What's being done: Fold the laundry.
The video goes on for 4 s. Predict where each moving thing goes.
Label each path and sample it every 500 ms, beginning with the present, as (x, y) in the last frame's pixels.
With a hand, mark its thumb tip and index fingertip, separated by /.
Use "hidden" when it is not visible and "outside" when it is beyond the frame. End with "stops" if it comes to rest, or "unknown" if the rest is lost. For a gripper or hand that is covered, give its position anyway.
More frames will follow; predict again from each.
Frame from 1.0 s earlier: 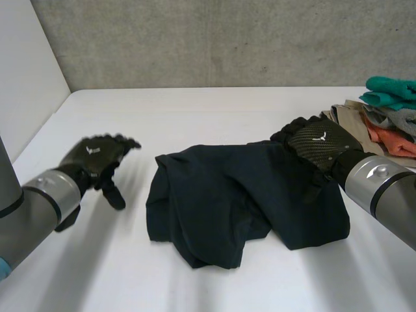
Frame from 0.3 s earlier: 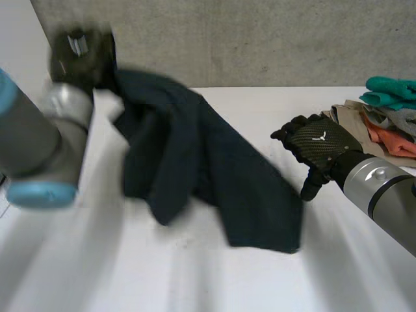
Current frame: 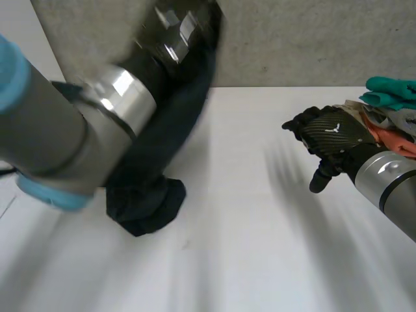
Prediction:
dark navy shorts: (150, 146) (191, 235) (189, 234) (179, 231) (166, 225) (194, 184) (176, 20) (205, 158) (208, 166)
left robot hand: (211, 44)/(218, 18) (206, 238)/(248, 199) (154, 289)/(160, 268) (148, 198)/(161, 167) (136, 190)/(143, 164) (120, 132)/(127, 113) outside (133, 194)/(148, 148) (143, 251)/(159, 209)
right robot hand: (315, 189)/(283, 127) (306, 193)/(282, 146) (269, 217)/(255, 199) (295, 202)/(250, 161) (270, 197)/(255, 182) (321, 123)/(307, 107) outside (272, 186)/(258, 168) (278, 190)/(266, 171)

